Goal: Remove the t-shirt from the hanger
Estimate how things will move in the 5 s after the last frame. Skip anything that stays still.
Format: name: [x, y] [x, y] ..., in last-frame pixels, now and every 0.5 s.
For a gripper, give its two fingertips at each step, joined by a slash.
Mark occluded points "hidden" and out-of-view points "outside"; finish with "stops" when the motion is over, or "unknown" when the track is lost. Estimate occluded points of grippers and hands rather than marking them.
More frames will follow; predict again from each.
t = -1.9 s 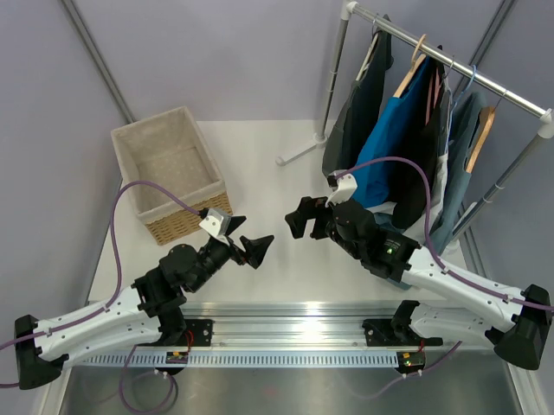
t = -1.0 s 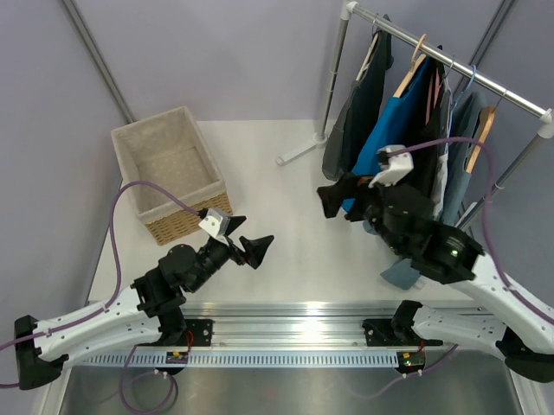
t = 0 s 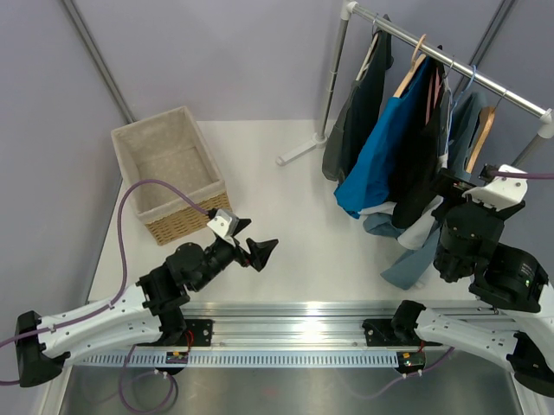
dark grey t-shirt: [357, 118] [357, 118] [357, 118] [357, 118] [356, 115] [356, 108] [342, 115] [317, 137] [283, 166] [268, 201] [275, 224]
cream plastic hanger: [370, 57] [370, 57] [370, 57] [370, 57] [369, 56] [366, 50] [349, 54] [313, 84] [272, 113] [271, 150] [287, 178]
robot's left gripper: [251, 220]/[277, 239] [258, 215]/[285, 234] [311, 105]/[343, 118] [340, 107]/[364, 122] [343, 103]/[343, 104] [336, 101]/[337, 102] [319, 99]/[320, 99] [289, 129]/[290, 130] [236, 158]/[237, 158] [242, 199]/[243, 200] [251, 219]/[252, 219]
robot's right gripper: [437, 175]/[480, 192] [394, 151]/[437, 162] [419, 194]/[454, 197] [405, 204]/[437, 202] [422, 208]/[451, 206] [421, 208]/[450, 205] [428, 206]/[456, 204] [390, 202]/[422, 195] [330, 194]/[360, 180] [302, 183]/[327, 165] [287, 171]/[310, 160]

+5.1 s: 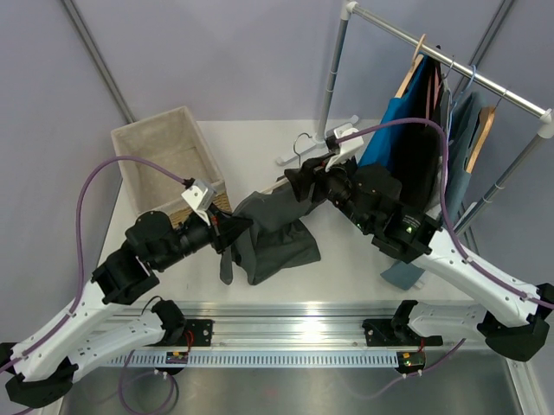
dark grey t-shirt: [277, 229] [278, 229] [280, 229] [289, 229] [295, 222] [299, 225] [300, 231] [305, 236] stops
cream plastic hanger: [290, 184] [293, 189] [296, 190] [313, 184] [330, 176] [329, 175] [314, 182] [302, 195] [295, 205] [290, 209] [289, 211]
robot's left gripper: [252, 219]/[252, 220] [252, 225]/[252, 225] [248, 220]/[256, 231] [250, 222]/[257, 231] [239, 219]/[240, 219] [231, 218]/[231, 218] [242, 227]/[245, 228] [221, 210]/[243, 223] [239, 204]/[261, 225] [251, 217]/[259, 224] [262, 221]/[266, 224]
robot's right gripper: [286, 170]/[308, 160] [292, 164]/[298, 161] [300, 165]/[300, 165] [319, 158]/[319, 158] [342, 147]/[342, 147] [341, 145]/[341, 145] [316, 151]/[316, 151] [300, 165]/[300, 165] [288, 183]/[288, 183] stops

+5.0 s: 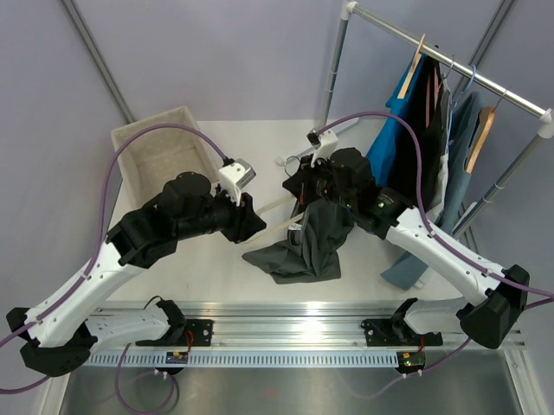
cream plastic hanger: [289, 211] [288, 209] [275, 214] [257, 214] [254, 211] [241, 212] [228, 213] [219, 204] [262, 168] [303, 114] [344, 78]
robot's left gripper: [260, 220]/[266, 225] [258, 220]/[259, 221] [240, 222]/[241, 223] [225, 223]/[226, 223] [223, 221]/[225, 221] [221, 223]/[221, 224] [197, 233]/[198, 234] [185, 229]/[186, 229] [234, 189]/[235, 189] [279, 120]/[280, 120] [319, 94]/[319, 95]
robot's right gripper: [285, 183]/[285, 183] [283, 184]/[288, 182] [277, 187]/[299, 177] [281, 201]/[298, 193] [266, 205]/[281, 198] [282, 197]/[282, 197] [299, 182]/[299, 182] [291, 187]/[308, 184] [329, 211]/[347, 200] [332, 242]/[348, 224] [360, 258]/[368, 232]

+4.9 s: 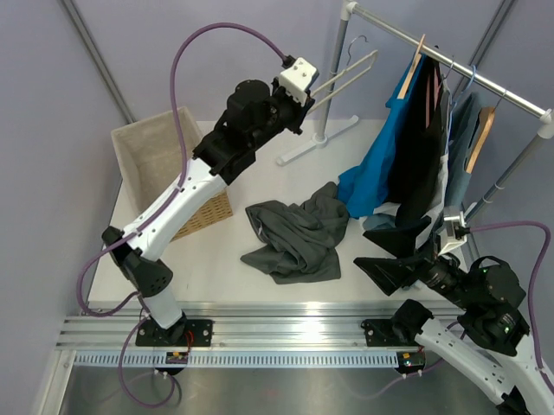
dark grey t-shirt: [299, 237] [299, 237] [299, 237] [299, 237] [299, 237] [299, 237] [299, 237] [299, 237] [297, 237] [279, 218] [208, 144]
cream plastic hanger: [340, 82] [363, 57] [364, 54] [367, 53] [369, 59] stops
robot's left gripper: [312, 98]/[313, 99] [332, 77]/[333, 78] [334, 73]/[335, 74] [338, 72]/[339, 72] [338, 70]/[343, 73] [307, 96]/[334, 115] [273, 153]/[304, 167] [280, 210]/[306, 223] [284, 234]/[292, 237] [272, 195]/[273, 195] [161, 80]/[162, 80]
robot's right gripper: [356, 256]/[364, 231] [369, 258]/[377, 232] [359, 257]/[367, 232] [358, 259]/[366, 234] [363, 263]/[369, 236] [356, 259]/[364, 233] [331, 236]/[350, 219] [329, 231]/[350, 216] stops

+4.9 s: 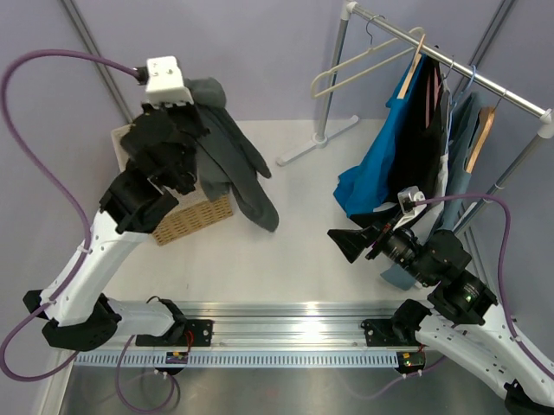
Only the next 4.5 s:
dark grey t-shirt: [225, 150] [158, 125] [163, 141] [173, 160] [179, 170] stops
robot's left gripper: [186, 96]/[187, 95] [145, 39]/[147, 38] [138, 77]/[139, 77] [152, 134]/[152, 134] [166, 157]/[170, 157] [160, 164]/[188, 164] [195, 125]/[231, 126] [250, 209]/[278, 223] [243, 220]/[270, 237] [238, 217]/[265, 235]
robot's right gripper: [329, 230]/[350, 215] [331, 232]/[351, 216] [333, 238]/[350, 220] [334, 239]/[351, 221] [336, 240]/[353, 221] [336, 239]/[353, 221] [325, 235]/[344, 219] [308, 227]/[331, 220] [305, 219]/[331, 215] [305, 220]/[330, 215]

